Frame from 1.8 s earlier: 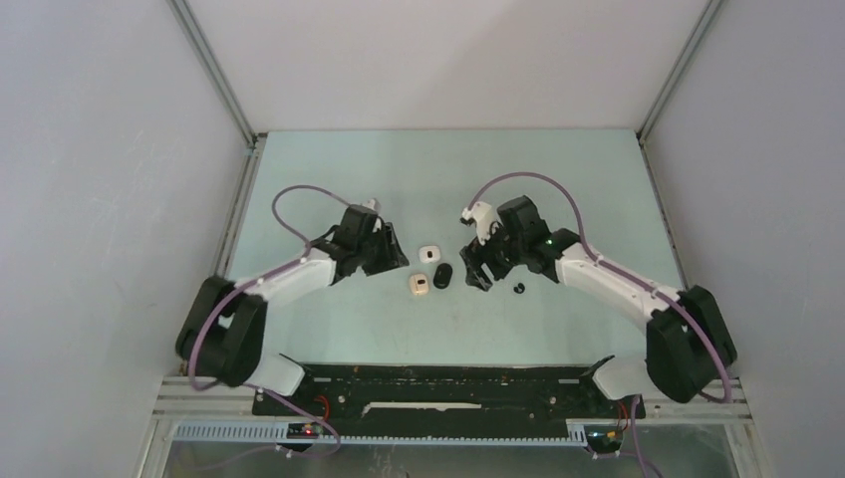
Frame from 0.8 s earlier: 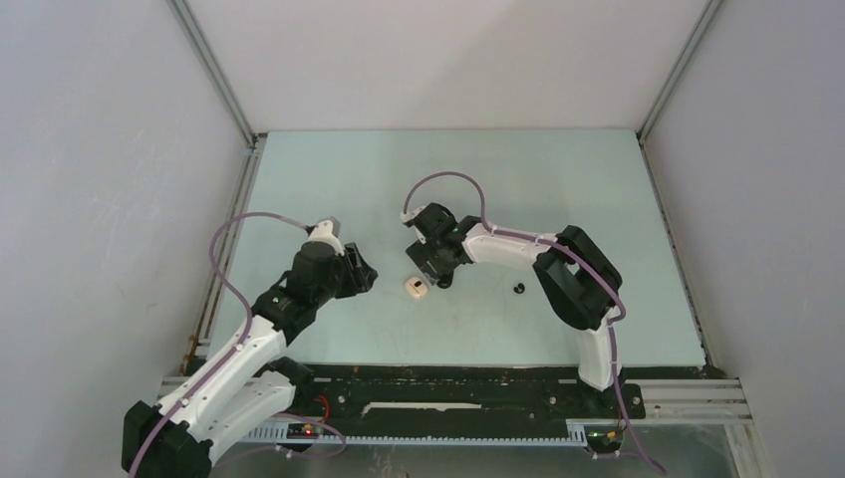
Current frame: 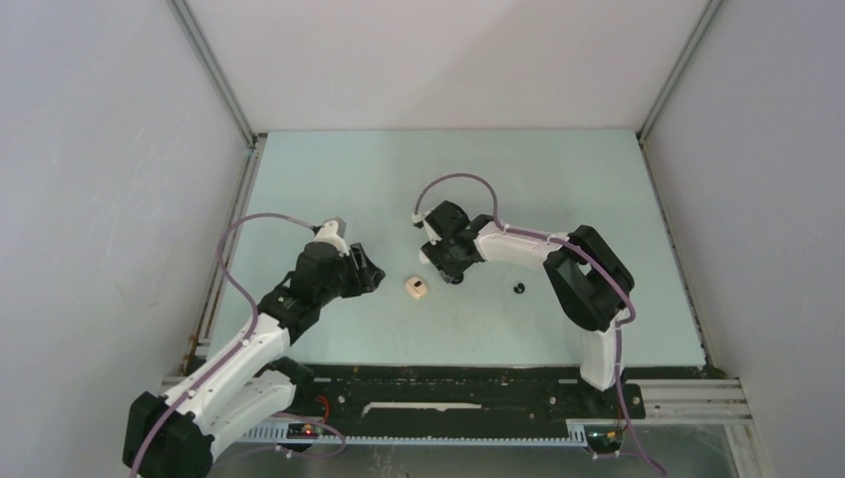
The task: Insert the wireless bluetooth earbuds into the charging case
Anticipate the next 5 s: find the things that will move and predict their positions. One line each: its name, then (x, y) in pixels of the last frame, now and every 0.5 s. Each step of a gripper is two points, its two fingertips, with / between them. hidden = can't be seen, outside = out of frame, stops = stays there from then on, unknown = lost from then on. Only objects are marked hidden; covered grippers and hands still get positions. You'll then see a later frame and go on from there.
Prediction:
black charging case: (452, 273) (452, 279) (448, 283) (445, 287) (444, 288) (462, 304) (459, 307) (459, 307) (460, 306) (470, 313) (474, 315)
robot's left gripper: (366, 276)/(382, 273) (396, 271)/(409, 270) (435, 288)/(444, 289) (449, 290)/(454, 291) (453, 291)/(456, 292) (453, 301)/(455, 305) (454, 301)/(456, 307) (456, 300)/(458, 306) (455, 299)/(458, 307) (465, 320)/(469, 333) (472, 320)/(474, 329)
robot's right gripper: (446, 277)/(457, 267) (452, 288)/(457, 273) (453, 300)/(455, 283) (454, 301)/(457, 284) (457, 308)/(462, 276) (487, 300)/(488, 281) (477, 322)/(474, 304) (470, 320)/(469, 304) (470, 315)/(470, 307) (487, 319)/(486, 310) (492, 324)/(491, 315)

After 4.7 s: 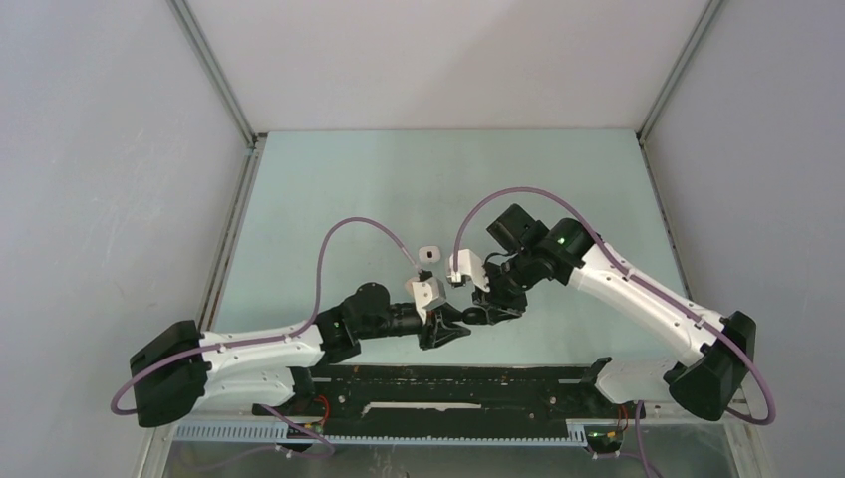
robot's right gripper: (489, 320)/(488, 311) (493, 324)/(492, 315) (492, 320)/(491, 300) (487, 319)/(485, 311) (487, 322)/(486, 313) (487, 319)/(486, 304) (488, 280)/(489, 268) (523, 249)/(526, 245) (518, 233)/(521, 230) (519, 226)/(522, 222) (522, 233)/(526, 228)

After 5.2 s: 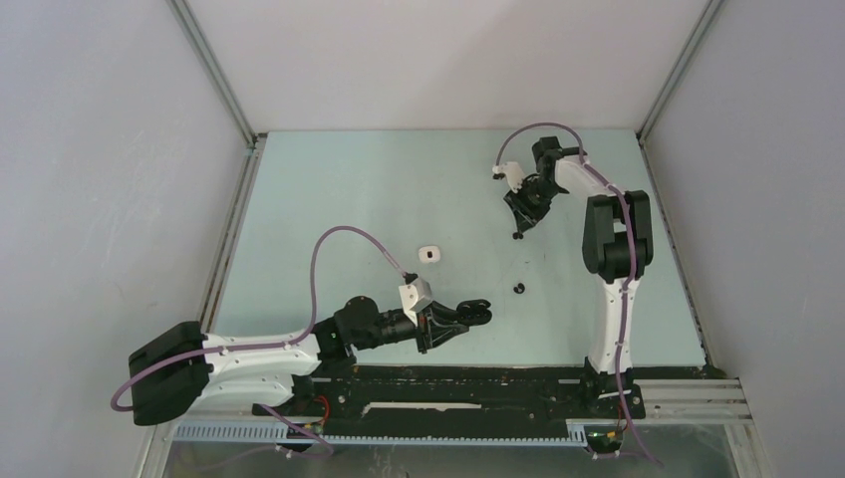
black charging case: (474, 312) (474, 312) (474, 312) (474, 313) (475, 314) (480, 314) (480, 303) (479, 293) stops
black earbud: (518, 236) (518, 236) (518, 239) (518, 252) (522, 250) (507, 272) (498, 278) (491, 281) (484, 284) stops
robot's left gripper: (467, 320)/(469, 326) (466, 320)/(469, 325) (467, 320)/(469, 326) (467, 320)/(469, 326) (467, 322)/(470, 328) (472, 323)/(474, 328) (473, 313)/(476, 318) (474, 302)/(477, 306) stops
robot's right gripper: (520, 231)/(525, 225) (519, 233)/(523, 227) (518, 236)/(521, 232) (520, 247)/(520, 246) (524, 253)/(524, 253) (511, 262)/(511, 262) (500, 273)/(500, 273) (495, 276)/(495, 276) (487, 281)/(487, 281) stops

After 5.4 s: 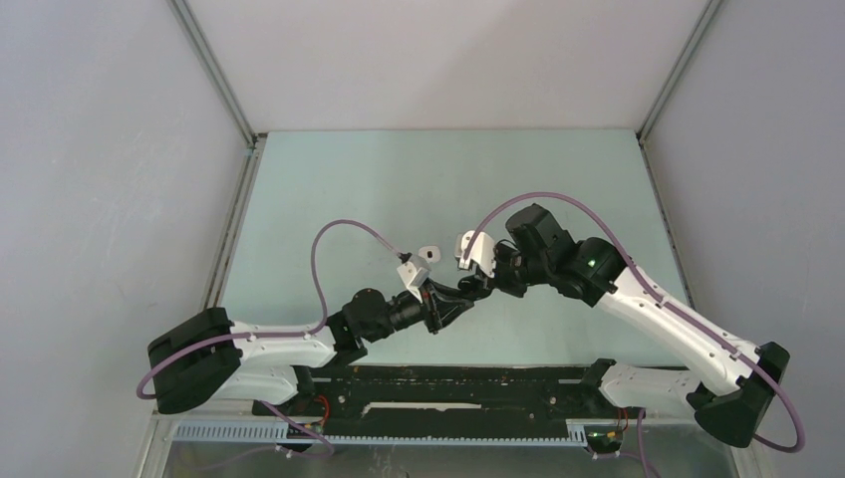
black charging case: (474, 287) (473, 286) (474, 296) (473, 301) (468, 301) (458, 300) (447, 296) (441, 292) stops
black earbud: (478, 283) (477, 283) (477, 293) (475, 298) (471, 298) (460, 297) (450, 293) (443, 290) stops
robot's left gripper: (469, 296)/(473, 300) (469, 294)/(472, 298) (467, 304)/(470, 309) (468, 310)/(469, 316) (464, 307)/(467, 313) (456, 307)/(458, 313) (442, 304)/(444, 309) (434, 302)/(437, 306) stops
robot's right gripper: (486, 280)/(486, 280) (487, 285)/(487, 280) (518, 268)/(523, 254) (538, 251)/(544, 244) (534, 300)/(539, 292) (532, 285)/(532, 267) (532, 280)/(528, 267) (531, 293)/(527, 289) (525, 293)/(521, 289) (521, 286)/(517, 282) (518, 284)/(518, 284)

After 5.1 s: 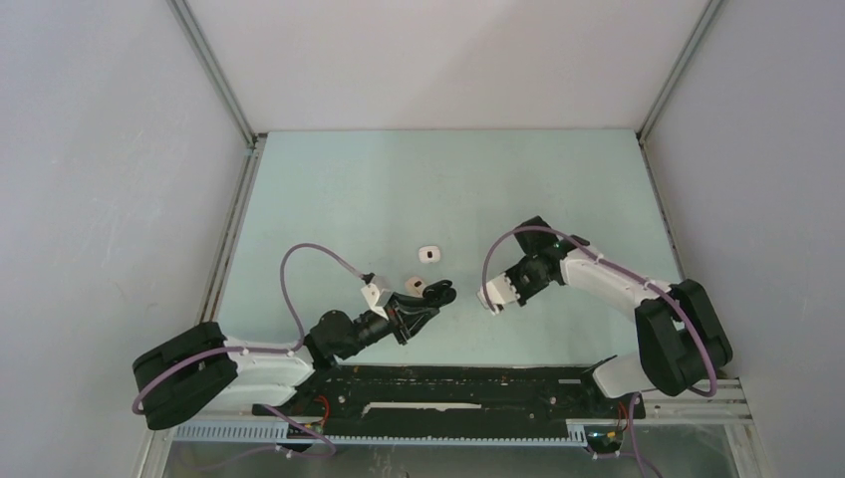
black charging case: (440, 293) (448, 295) (457, 297) (459, 305) (461, 312) (461, 314) stops
black earbud: (442, 290) (451, 292) (459, 294) hidden hidden hidden hidden hidden hidden (466, 317) (461, 317)
black earbud: hidden hidden (502, 312) hidden hidden hidden hidden hidden hidden (522, 298) (518, 317)
robot's left gripper: (435, 302)/(438, 306) (443, 302)/(446, 307) (450, 305)/(453, 310) (458, 314)/(460, 319) (462, 320)/(464, 325) (465, 320)/(467, 325) (465, 321)/(466, 326) (463, 323)/(465, 328) (466, 319)/(467, 324) (459, 325)/(460, 330) (452, 327)/(454, 332)
robot's right gripper: (517, 282)/(517, 282) (515, 297)/(515, 297) (505, 310)/(505, 310) (482, 315)/(482, 315) (474, 314)/(474, 314) (470, 311)/(470, 311) (470, 313)/(470, 313) (469, 314)/(468, 314) (476, 316)/(476, 316) (519, 291)/(519, 291) (520, 315)/(520, 315)

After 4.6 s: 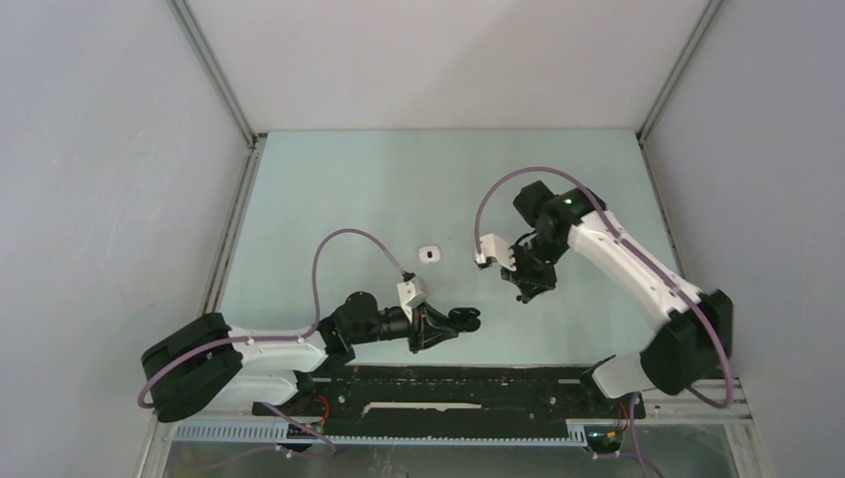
black earbud: (522, 298) (517, 316) (515, 310) (515, 310) (514, 311) (513, 314) (512, 316) (512, 295) (487, 301) hidden hidden
robot's right gripper: (525, 297)/(525, 297) (519, 314)/(519, 314) (516, 305)/(516, 297) (515, 299)/(516, 293) (518, 306)/(518, 302) (516, 310)/(517, 305) (513, 315)/(513, 314) (516, 292)/(516, 292) (483, 298)/(483, 298) (472, 313)/(472, 313) (470, 309)/(470, 309)

